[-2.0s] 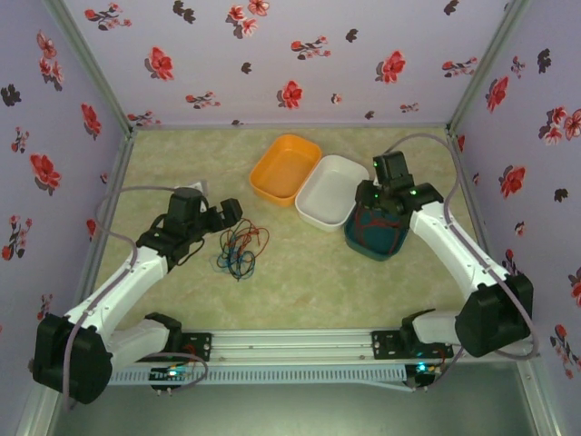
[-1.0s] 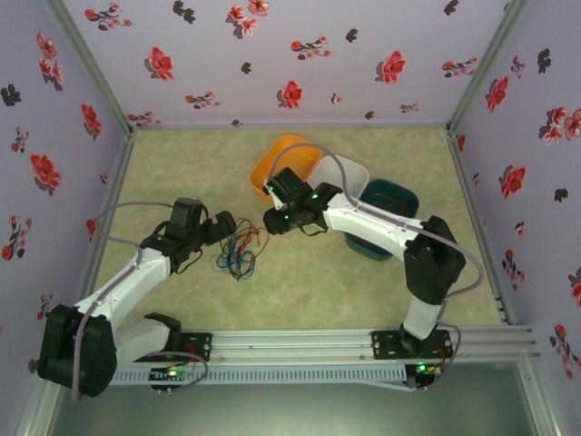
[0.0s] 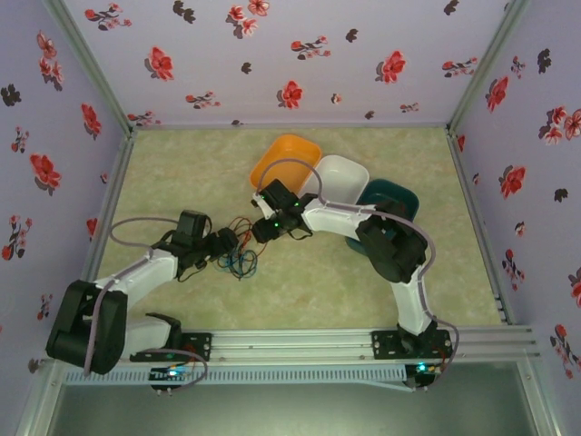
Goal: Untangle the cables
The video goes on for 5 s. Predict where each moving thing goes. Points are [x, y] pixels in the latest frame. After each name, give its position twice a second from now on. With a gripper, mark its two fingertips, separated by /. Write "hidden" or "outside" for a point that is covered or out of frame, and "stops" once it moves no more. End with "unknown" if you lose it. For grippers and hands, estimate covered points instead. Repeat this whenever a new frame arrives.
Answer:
red cable: [248, 237] [251, 233] [259, 224] [269, 214] [278, 205] [287, 196] [286, 195] [294, 193] [331, 186] [386, 186] [382, 192]
red cable: [241, 236] [244, 234] [251, 230] [260, 222] [268, 214] [277, 206] [275, 206] [273, 203] [253, 207] [203, 232] [198, 228]
robot's left gripper: [213, 254]/[233, 240] [219, 248]/[229, 241] [221, 244]/[223, 243] [216, 246]/[217, 245] [204, 246]/[204, 246] [210, 226]/[228, 219] [255, 217]/[273, 222] [262, 211]/[262, 211] [209, 211]/[210, 211] [180, 228]/[181, 228] [177, 218]/[178, 218]
robot's right gripper: [259, 235]/[270, 228] [267, 231]/[267, 231] [270, 216]/[270, 215] [276, 201]/[276, 201] [308, 177]/[308, 177] [306, 180]/[306, 180] [299, 182]/[299, 182] [301, 181]/[301, 181] [368, 173]/[368, 173] [413, 176]/[413, 176] [408, 181]/[408, 181]

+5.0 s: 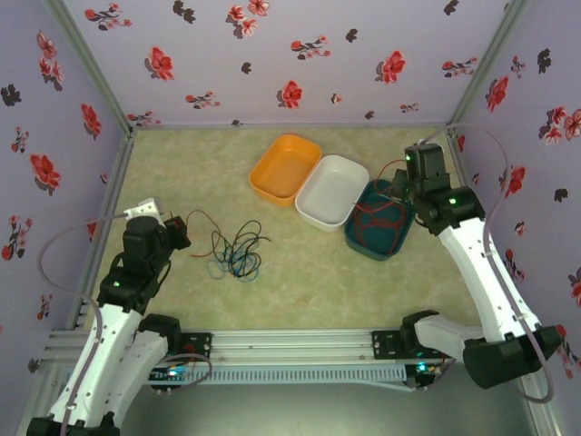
red cable: [382, 191] [379, 204] [373, 217] [374, 223] stops
red cable: [198, 229] [194, 219] [196, 208] [199, 199] [194, 186] [202, 183] [223, 181] [238, 180] [244, 182] [258, 182] [309, 181]
robot's left gripper: [177, 219]/[178, 219] [173, 208]/[174, 208] [170, 194]/[171, 194] [170, 181]/[171, 181] [164, 172]/[165, 172] [172, 168]/[173, 168] [197, 167]/[197, 167] [205, 161]/[205, 161] [209, 159]/[209, 159] [206, 171]/[220, 169] [191, 186]/[214, 181]
robot's right gripper: [409, 180]/[409, 180] [405, 193]/[405, 193] [392, 213]/[392, 213] [391, 223]/[391, 223] [389, 218]/[396, 219] [388, 204]/[402, 207] [333, 193]/[346, 192] [272, 192]/[281, 191] [263, 189]/[269, 189] [279, 180]/[279, 180] [333, 178]/[333, 178]

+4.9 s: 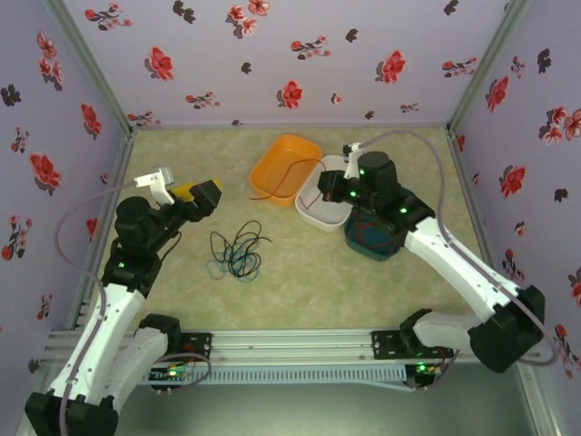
red cable: [298, 179] [352, 187] [363, 198] [373, 209] stops
robot's left gripper: [194, 184]/[216, 179] [189, 191]/[214, 184] [191, 192]/[215, 185] [191, 194]/[216, 186] [192, 197]/[216, 189] [192, 199]/[216, 191] [192, 199]/[216, 191] [192, 201]/[216, 193] [190, 212]/[216, 201] [192, 238]/[216, 225] [202, 248]/[217, 239]
robot's right gripper: [320, 177]/[320, 177] [375, 183]/[375, 183] [414, 197]/[414, 197] [412, 205]/[412, 205] [402, 201]/[402, 201] [391, 197]/[391, 197] [395, 210]/[395, 210] [391, 211]/[396, 213] [398, 201]/[410, 206] [348, 197]/[360, 198] [271, 243]/[280, 239]

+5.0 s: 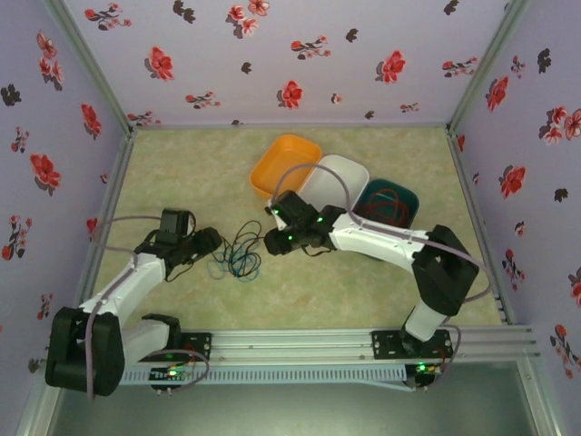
blue cable: [242, 266] [242, 266] [242, 266] [253, 262] [260, 252] [267, 242] [282, 230] [319, 214] [349, 199] [349, 182] [361, 169]
blue cable: [230, 263] [230, 263] [230, 263] [237, 263] [233, 257] [230, 251] [225, 249] [217, 251] [212, 253] stops
black cable: [231, 250] [231, 250] [231, 250] [232, 251] [223, 247] [214, 243] [205, 241] [200, 249] [201, 258] stops
black cable: [247, 246] [247, 246] [247, 246] [256, 243] [255, 239] [255, 235] [260, 233] [275, 242] [286, 253] stops
robot's left gripper: [202, 248]/[217, 239] [205, 246]/[216, 238] [206, 245]/[213, 239] [207, 243]/[208, 242] [190, 240]/[191, 240] [164, 244]/[164, 243] [158, 242]/[159, 242] [134, 252]/[135, 252] [131, 255]/[131, 254] stops
robot's right gripper: [271, 244]/[280, 240] [257, 268]/[265, 263] [255, 263]/[258, 262] [273, 258]/[273, 258] [297, 240]/[297, 240] [307, 232]/[307, 232] [312, 229]/[312, 229] [369, 203]/[369, 203] [380, 195]/[380, 195] [391, 157]/[391, 157] [406, 136]/[406, 136]

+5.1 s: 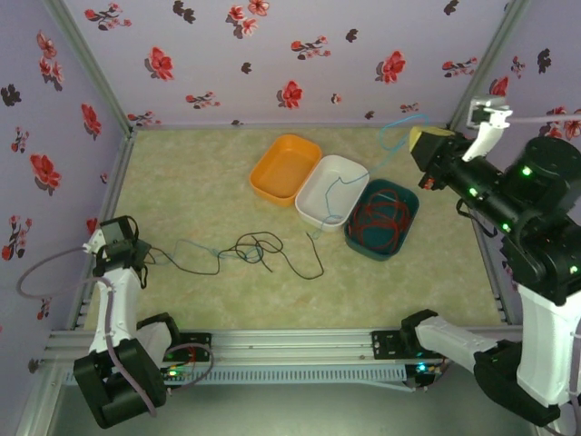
blue cable: [363, 167] [381, 156] [353, 153] [330, 151] [334, 171] [330, 183] [330, 187] stops
blue cable: [212, 253] [212, 252] [220, 249] [225, 248] [225, 248] [227, 247] [229, 247] [232, 246] stops
black cable: [199, 258] [200, 256] [203, 253] [204, 250] [204, 249] [204, 247] [208, 245] [212, 243] [216, 243] stops
robot's left gripper: [128, 255]/[129, 255] [134, 252]/[134, 252] [147, 239]/[148, 239] [152, 235]/[152, 234] [153, 233]/[153, 232] [154, 228]/[155, 228] [160, 226]/[161, 225] [173, 221]/[173, 221] [179, 219]/[179, 218] [184, 222]/[184, 222] [184, 220]/[185, 220]
robot's right gripper: [415, 130]/[415, 130] [421, 98]/[421, 98] [362, 109]/[362, 109] [354, 121]/[354, 121] [349, 140]/[349, 140] [344, 164]/[344, 164] [338, 180]/[348, 181] [320, 178]/[332, 177] [249, 209]/[260, 208] [223, 214]/[233, 215] [218, 220]/[224, 221]

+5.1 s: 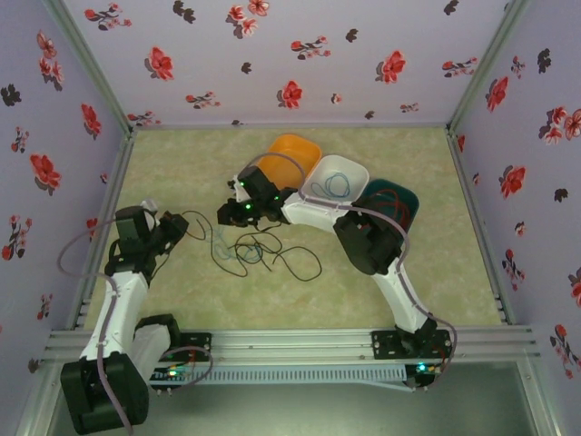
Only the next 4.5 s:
blue cable: [234, 246] [241, 239] [259, 218] [266, 199] [272, 186] [270, 182] [255, 191] [263, 193] [268, 186] [266, 178]
black cable: [218, 243] [216, 244] [209, 247] [208, 250] [207, 251] [207, 251] [212, 249] [226, 249] [236, 249] [245, 248]
robot's left gripper: [185, 221]/[185, 220] [179, 224]/[180, 223] [168, 236]/[168, 235] [165, 242]/[165, 242] [165, 245]/[165, 244] [164, 245]/[165, 244] [175, 241]/[175, 240] [202, 238]/[212, 230] [238, 248]/[265, 245] [250, 241]/[273, 240]
robot's right gripper: [218, 222]/[221, 222] [242, 214]/[242, 214] [271, 185]/[271, 185] [280, 173]/[281, 173] [288, 147]/[288, 147] [283, 127]/[283, 127] [258, 144]/[258, 144] [270, 147]/[270, 147] [276, 146]/[276, 146] [272, 143]/[272, 143]

